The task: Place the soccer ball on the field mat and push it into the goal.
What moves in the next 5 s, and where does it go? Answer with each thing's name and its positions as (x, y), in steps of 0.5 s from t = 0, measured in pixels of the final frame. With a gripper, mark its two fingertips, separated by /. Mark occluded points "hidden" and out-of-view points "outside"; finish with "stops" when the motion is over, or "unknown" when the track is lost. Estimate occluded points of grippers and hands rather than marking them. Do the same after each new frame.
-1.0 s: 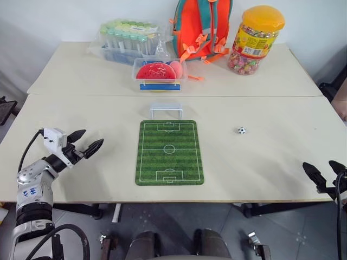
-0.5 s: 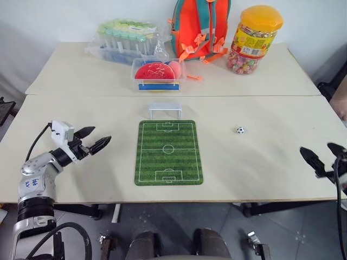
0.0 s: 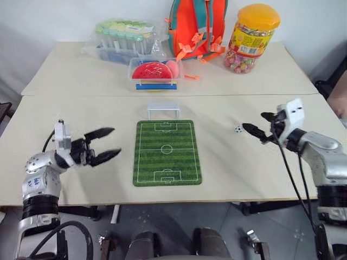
small black and white soccer ball: (239, 129) (241, 130) (227, 137) (174, 162) (171, 167) (168, 173) (166, 175) (168, 176) (166, 175) (168, 157) (169, 134)
left gripper: (115, 128)/(121, 149) (109, 152)/(113, 174) (107, 152)/(112, 175) (112, 156)/(116, 179) (113, 156)/(116, 180) (113, 156)/(116, 181) (114, 154)/(117, 180) (112, 154)/(115, 179) (96, 158)/(102, 182) (101, 148)/(107, 170) (104, 135)/(113, 153)
right gripper: (242, 124)/(261, 114) (227, 132)/(239, 123) (217, 138)/(221, 133) (164, 167)/(165, 157) (161, 175)/(162, 163) (158, 183)/(158, 169) (157, 185)/(156, 171) (162, 174)/(160, 168) (163, 186)/(163, 183) (180, 180)/(181, 175) (203, 170)/(205, 161)

